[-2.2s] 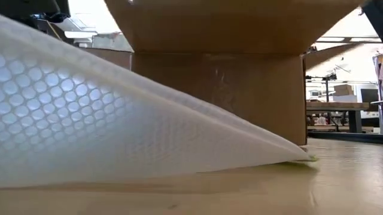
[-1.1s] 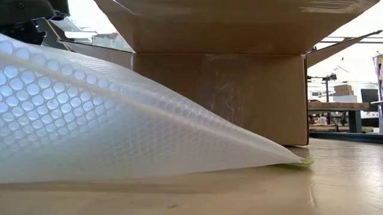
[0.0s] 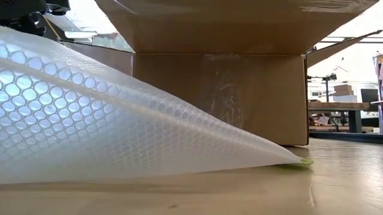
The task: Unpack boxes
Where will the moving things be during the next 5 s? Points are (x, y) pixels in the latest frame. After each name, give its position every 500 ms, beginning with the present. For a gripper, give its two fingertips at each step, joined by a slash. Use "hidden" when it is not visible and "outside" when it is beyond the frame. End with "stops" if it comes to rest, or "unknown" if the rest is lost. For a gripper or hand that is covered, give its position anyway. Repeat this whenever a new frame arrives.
white mesh pouch with yellow zipper: (99, 119) (99, 121) (99, 121) (99, 121) (97, 121) (95, 121) (92, 121) (86, 123) (104, 107) (120, 97) (110, 105)
clear bubble wrap: hidden (353, 30) (355, 37) (354, 36) (353, 35) (353, 34) (356, 40) (369, 75) (368, 79) (363, 72) (362, 72)
white playing card box: hidden hidden hidden hidden hidden hidden hidden hidden (102, 149) (113, 147) (118, 145)
robot's left gripper: (51, 86)/(51, 86) (47, 87)/(47, 87) (47, 87)/(47, 87) (47, 87)/(47, 87) (50, 88)/(50, 88) (63, 89)/(63, 89) (59, 91)/(59, 91) (34, 96)/(34, 96) outside (49, 65)/(49, 65) outside
robot's right gripper: outside outside outside outside outside outside (348, 22)/(345, 25) outside outside outside (208, 79)/(210, 81)

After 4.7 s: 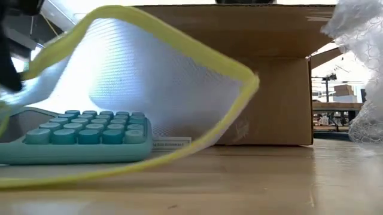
white mesh pouch with yellow zipper: (123, 99) (102, 109) (102, 109) (102, 109) (104, 110) (108, 112) (110, 114) (107, 115) stops
open cardboard box: (226, 82) (226, 82) (226, 82) (226, 82) (221, 82) (213, 81) (206, 80) (206, 77) (206, 75) (208, 72) (208, 72)
clear bubble wrap: (362, 72) (362, 72) (362, 72) (362, 72) (355, 76) (342, 84) (332, 90) stops
robot's left gripper: (16, 91)/(16, 91) outside outside (155, 34)/(160, 27) (172, 95)/(177, 92) (175, 89)/(176, 89) (163, 46)/(164, 46) (173, 29)/(174, 30) (175, 28)/(176, 29) stops
robot's right gripper: (208, 42)/(209, 49) (209, 81)/(209, 82) (214, 63)/(212, 66) (222, 52)/(220, 56) (220, 57)/(219, 63) (218, 49)/(216, 55) (218, 57)/(220, 59) (210, 110)/(212, 107) (210, 111)/(209, 107) (183, 107)/(183, 104) (207, 112)/(200, 107)

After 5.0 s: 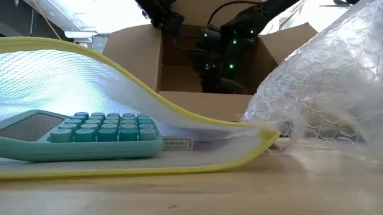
white mesh pouch with yellow zipper: (105, 116) (105, 116) (106, 116) (108, 115) (105, 112) (105, 111) (105, 111) (105, 110) (102, 105) (105, 100) (108, 103)
open cardboard box: (208, 72) (208, 72) (212, 77) (218, 84) (203, 79) (203, 83) (205, 87) stops
clear bubble wrap: (329, 90) (332, 90) (343, 78) (356, 63) (319, 140) (311, 156) (312, 158) (315, 162) (320, 167) (317, 167) (314, 167)
flat black plastic-wrapped package: hidden hidden hidden (220, 37) (247, 12) hidden hidden hidden (197, 63) (111, 45) (87, 30)
robot's left gripper: (177, 30)/(177, 30) (177, 30)/(178, 30) (176, 31)/(177, 31) (168, 52)/(170, 53) (153, 38)/(158, 39) outside outside (84, 71)/(52, 75) (67, 59)/(59, 66) (63, 30)/(59, 31) (46, 13)/(42, 13)
robot's right gripper: (207, 112)/(200, 107) (214, 125)/(206, 123) (203, 113)/(203, 113) (217, 24)/(217, 24) outside outside outside outside outside outside outside

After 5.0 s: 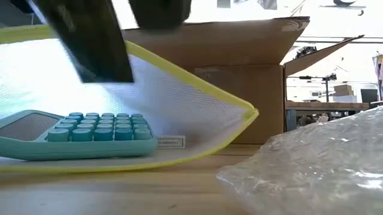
white mesh pouch with yellow zipper: (108, 103) (101, 113) (108, 116) (116, 116) (131, 118) (144, 118) (147, 118) (147, 118) (147, 117) (146, 117) (145, 120)
open cardboard box: (205, 87) (206, 87) (217, 91) (226, 94) (231, 96) (236, 98) stops
teal calculator: (74, 136) (98, 129) (126, 127) (136, 128) (150, 128) (159, 128) stops
white playing card box: (119, 142) (117, 141) (130, 140) (142, 139) (151, 138) (157, 138) stops
flat black plastic-wrapped package: (87, 30) (85, 70) (113, 97) (123, 100) (144, 106) (151, 109) (145, 112) (145, 113) (147, 113) (144, 114) (138, 118)
robot's left gripper: (46, 13)/(42, 13) outside outside outside outside outside outside outside (60, 45)/(60, 48) (87, 99)/(84, 108) (92, 112)/(92, 116)
robot's right gripper: outside outside (38, 77)/(38, 77) (50, 59)/(50, 59) (96, 87)/(96, 87) (113, 101)/(113, 97) (94, 108)/(106, 84) (118, 117)/(131, 96) (122, 114)/(143, 92) (122, 121)/(145, 102) (121, 129)/(143, 110)

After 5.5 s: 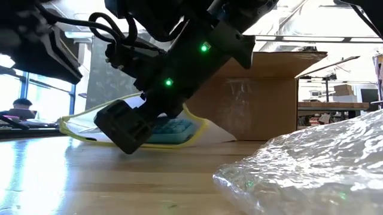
white mesh pouch with yellow zipper: (144, 122) (144, 121) (144, 120) (132, 98) (121, 86) (116, 85) (111, 85) (107, 87) (105, 90) stops
teal calculator: (157, 131) (155, 131) (153, 131) (162, 124) (158, 120) (155, 123) (154, 127) (157, 131) (165, 134) stops
white playing card box: (159, 138) (157, 138) (155, 137) (141, 134) (130, 131) (127, 133) (126, 136) (125, 140) (126, 143) stops
flat black plastic-wrapped package: (132, 121) (133, 116) (134, 110) (125, 77) (127, 62) (127, 65) (124, 71) (166, 105) (230, 151) (237, 149) (266, 139)
robot's left gripper: (80, 77)/(79, 79) (86, 107)/(81, 122) (81, 124)/(80, 126) (80, 41)/(80, 41) (88, 4)/(88, 4) (64, 3)/(64, 3) outside (51, 2)/(51, 2) (41, 27)/(41, 27) (51, 21)/(51, 21) (48, 18)/(48, 18)
robot's right gripper: (121, 134)/(143, 114) (120, 133)/(143, 114) (119, 125)/(142, 108) (114, 78)/(133, 72) (132, 83)/(150, 82) (130, 44)/(152, 48) (104, 30)/(130, 34) (228, 62)/(233, 47) (208, 34)/(203, 22) (273, 143)/(248, 122) (281, 186)/(270, 165)

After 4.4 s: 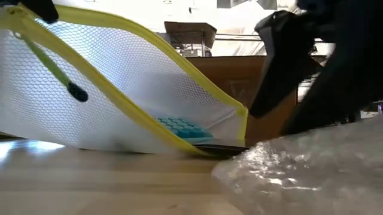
white mesh pouch with yellow zipper: (105, 90) (105, 90) (105, 88) (105, 87) (105, 88) (101, 91) (100, 90) (99, 90) (99, 75) (120, 54) (94, 73)
clear bubble wrap: (313, 170) (313, 162) (311, 166) (311, 170) stops
teal calculator: (165, 134) (165, 134) (165, 134) (165, 134) (160, 134) (153, 134) (152, 133) (151, 133) (138, 107) (153, 45) (97, 100)
white playing card box: (126, 143) (126, 143) (126, 143) (126, 143) (123, 143) (120, 142) (120, 142) (120, 142) (111, 134) (165, 84) (94, 127)
flat black plastic-wrapped package: (230, 150) (263, 145) (275, 115) (163, 73) (129, 100) (117, 119) (125, 124) (132, 128) (132, 76) (129, 36) (71, 85)
robot's left gripper: (54, 20)/(54, 20) (50, 19)/(50, 19) (47, 17)/(47, 17) (47, 15)/(47, 15) (55, 16)/(55, 16) (51, 24)/(51, 24) (47, 24)/(47, 24) (47, 22)/(47, 22) outside outside outside
robot's right gripper: (281, 140)/(252, 117) (279, 185)/(268, 163) (256, 125)/(255, 122) (129, 45)/(130, 44) (110, 102)/(112, 98) (109, 123)/(116, 104) (179, 53)/(181, 40) (210, 122)/(222, 112) (213, 84)/(214, 85) outside (175, 57)/(175, 57)

